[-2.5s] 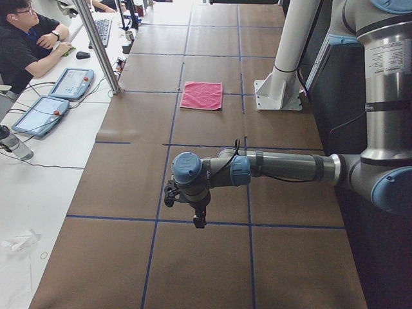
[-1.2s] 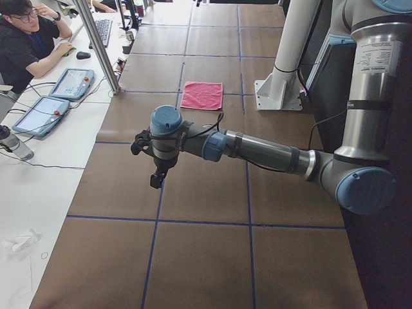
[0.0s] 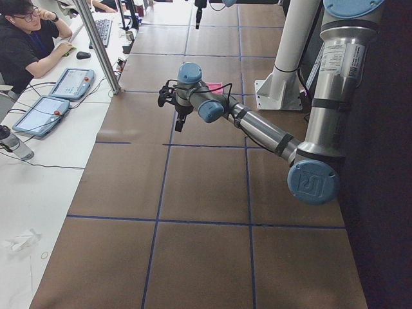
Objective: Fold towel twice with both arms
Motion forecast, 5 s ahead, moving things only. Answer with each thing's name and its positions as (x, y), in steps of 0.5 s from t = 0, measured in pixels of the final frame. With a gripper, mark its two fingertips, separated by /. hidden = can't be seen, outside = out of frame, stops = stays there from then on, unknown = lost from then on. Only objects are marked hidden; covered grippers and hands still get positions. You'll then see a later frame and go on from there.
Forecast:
robot's left gripper: (178, 131)/(183, 115) (197, 112)/(199, 99) (213, 107)/(213, 96) (213, 111)/(213, 101) (215, 112)/(215, 103) (217, 112)/(217, 104) (221, 112)/(220, 105) (221, 111)/(220, 106) stops
robot's right gripper: (197, 28)/(197, 24) (203, 50)/(205, 44) (213, 63)/(214, 56) (218, 70)/(220, 64) (219, 74)/(221, 68) (218, 78)/(219, 73) (217, 79)/(218, 74) (217, 79)/(218, 74) (217, 79)/(218, 74) (217, 79)/(218, 75) (217, 84)/(218, 79)

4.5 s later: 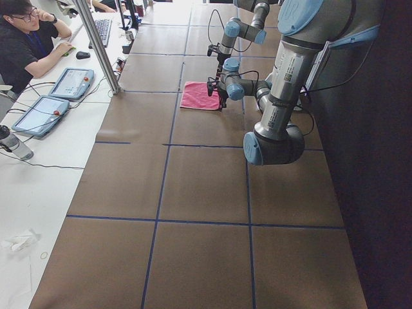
pink and grey towel: (202, 95) (202, 95) (202, 95) (202, 95) (203, 94) (208, 91) (212, 90) (212, 92) (210, 95) stops
robot's left gripper: (220, 109)/(220, 109) (220, 109)/(220, 109) (220, 109)/(220, 109) (219, 109)/(219, 108) (220, 108)/(220, 107) (222, 100)/(222, 100) (229, 88)/(229, 88) (223, 91)/(223, 91) (217, 97)/(217, 96) (214, 99)/(214, 99) (208, 101)/(207, 100)
robot's right gripper: (217, 80)/(218, 75) (217, 84)/(218, 79) (219, 86)/(221, 81) (220, 86)/(221, 83) (221, 83)/(221, 83) (222, 75)/(222, 75) (226, 64)/(226, 64) (225, 67)/(225, 67) (221, 72)/(221, 72) (218, 74)/(218, 74) (209, 74)/(209, 74)

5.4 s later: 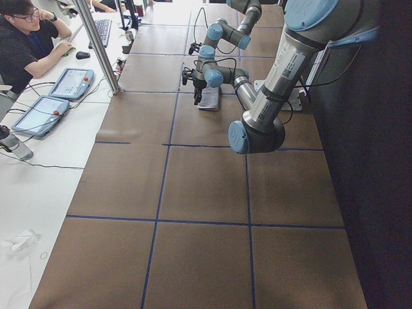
pink and grey towel: (209, 95) (209, 96) (209, 96) (209, 96) (209, 96) (209, 96) (209, 95) (209, 93) (209, 90) (209, 86) (209, 82)
robot's left gripper: (196, 105)/(196, 99) (193, 106)/(193, 95) (203, 107)/(203, 96) (214, 110)/(213, 101) (216, 112)/(215, 104) (216, 107)/(216, 107) (216, 101)/(215, 101) (215, 91)/(215, 91) (211, 83)/(211, 83) (212, 80)/(212, 79) (213, 73)/(213, 73)
robot's right gripper: (197, 78)/(199, 74) (194, 74)/(197, 66) (198, 61)/(199, 54) (199, 56)/(200, 49) (199, 56)/(200, 49) (199, 56)/(200, 49) (199, 56)/(200, 49) (199, 55)/(199, 48) (197, 51)/(197, 44) stops

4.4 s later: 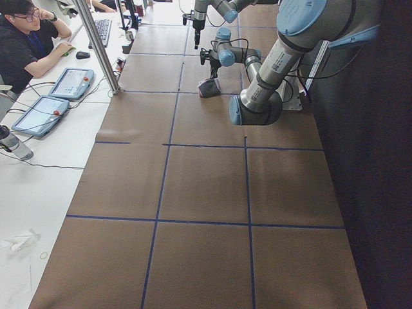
robot's left gripper: (212, 80)/(212, 80) (213, 74)/(213, 74) (212, 72)/(212, 72) (208, 74)/(208, 67) (201, 85)/(203, 75) (187, 106)/(193, 95) (171, 148)/(181, 133) (183, 203)/(188, 181) (192, 227)/(195, 203) (203, 234)/(203, 210) (201, 233)/(202, 209)
robot's right gripper: (196, 49)/(196, 42) (196, 48)/(196, 41) (196, 47)/(196, 40) (196, 44)/(195, 37) (197, 38)/(196, 31) (199, 24)/(197, 18) (201, 12)/(199, 5) (211, 5)/outside (215, 2)/outside stops

